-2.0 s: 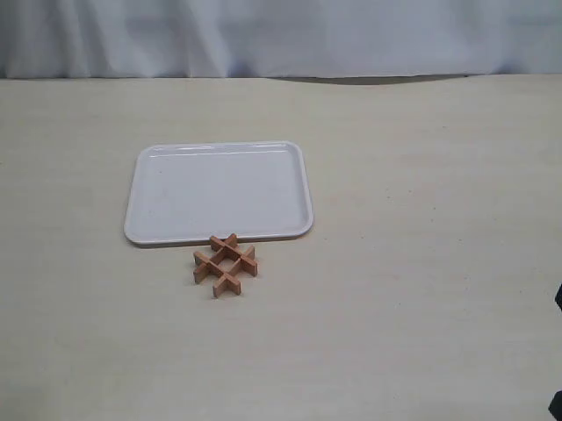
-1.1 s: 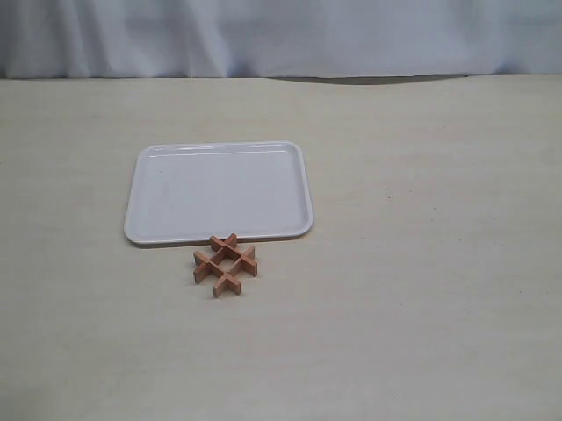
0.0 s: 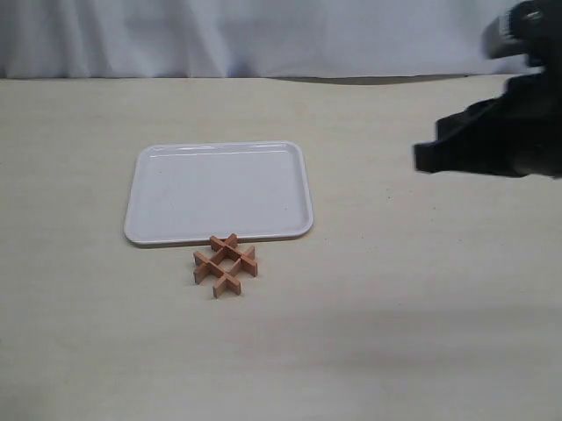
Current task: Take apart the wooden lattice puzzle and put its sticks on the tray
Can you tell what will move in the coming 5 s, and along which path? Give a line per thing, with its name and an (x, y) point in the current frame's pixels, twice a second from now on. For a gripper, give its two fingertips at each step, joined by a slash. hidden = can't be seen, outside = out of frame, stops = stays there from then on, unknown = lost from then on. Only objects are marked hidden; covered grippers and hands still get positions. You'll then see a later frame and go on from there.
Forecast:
notched wooden stick: (234, 255) (234, 255) (232, 250) (231, 245) (229, 240) (258, 143) (268, 163) (268, 187) hidden hidden hidden
robot's right gripper: (431, 134)/(436, 133) (285, 256)/(295, 246) (261, 282)/(283, 255) (243, 284)/(264, 259) (245, 255)/(249, 251) (270, 166)/(274, 162) (276, 180)/(280, 178) (242, 167)/(278, 143) (230, 232)/(265, 201) (233, 302)/(263, 263) (236, 300)/(257, 269)

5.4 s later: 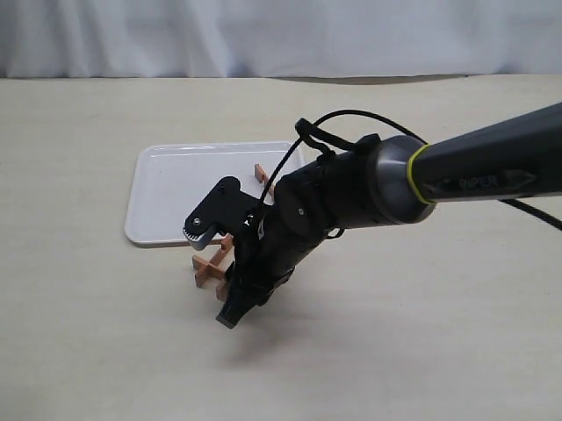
notched wooden stick: (217, 275) (211, 237) (204, 195) (212, 156) (236, 176) hidden hidden hidden (240, 182) (240, 182) hidden
notched wooden stick: (234, 272) (240, 270) (243, 268) (243, 268) (243, 268) (243, 268) hidden hidden hidden (192, 213) (192, 213)
robot's right gripper: (233, 294)/(251, 267) (242, 282)/(245, 277) (205, 187)/(209, 183) (215, 168)/(220, 165) (210, 157)/(255, 131) (217, 279)/(264, 228) (215, 291)/(264, 237) (221, 278)/(255, 233) (149, 174)/(195, 138) (140, 179)/(198, 134) (177, 224)/(232, 173)

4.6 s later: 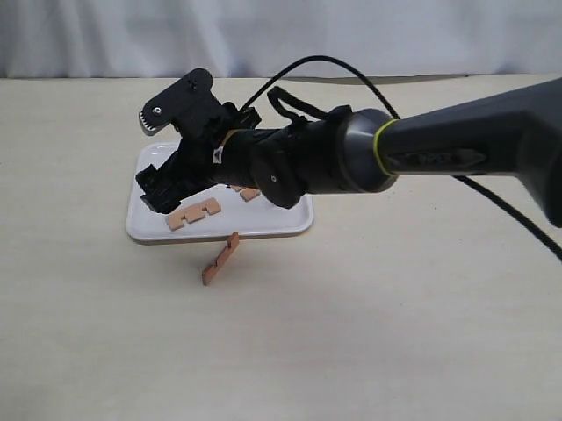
notched wooden stick: (220, 258) (220, 258) hidden hidden hidden hidden hidden (241, 207) stops
robot's right gripper: (140, 178)/(200, 133) (190, 242)/(243, 190) (203, 283)/(255, 233) (194, 275)/(242, 222) (198, 270)/(236, 230) (187, 243)/(229, 203) (180, 191)/(220, 153) (189, 181)/(243, 137) (215, 203)/(264, 164) (327, 247)/(331, 245) (498, 253)/(504, 253)

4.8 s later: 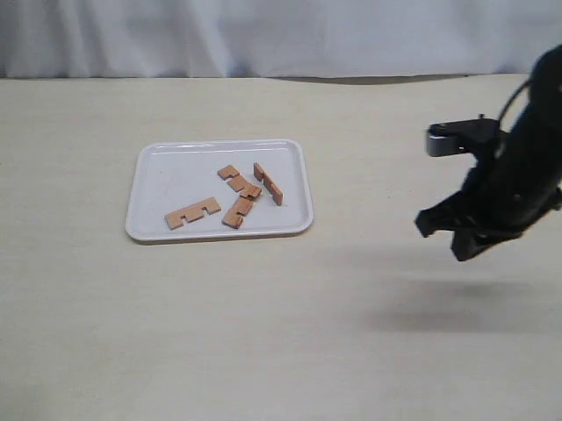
robot's right gripper: (452, 253)/(457, 252) (530, 229)/(536, 228) outside outside outside outside outside stops

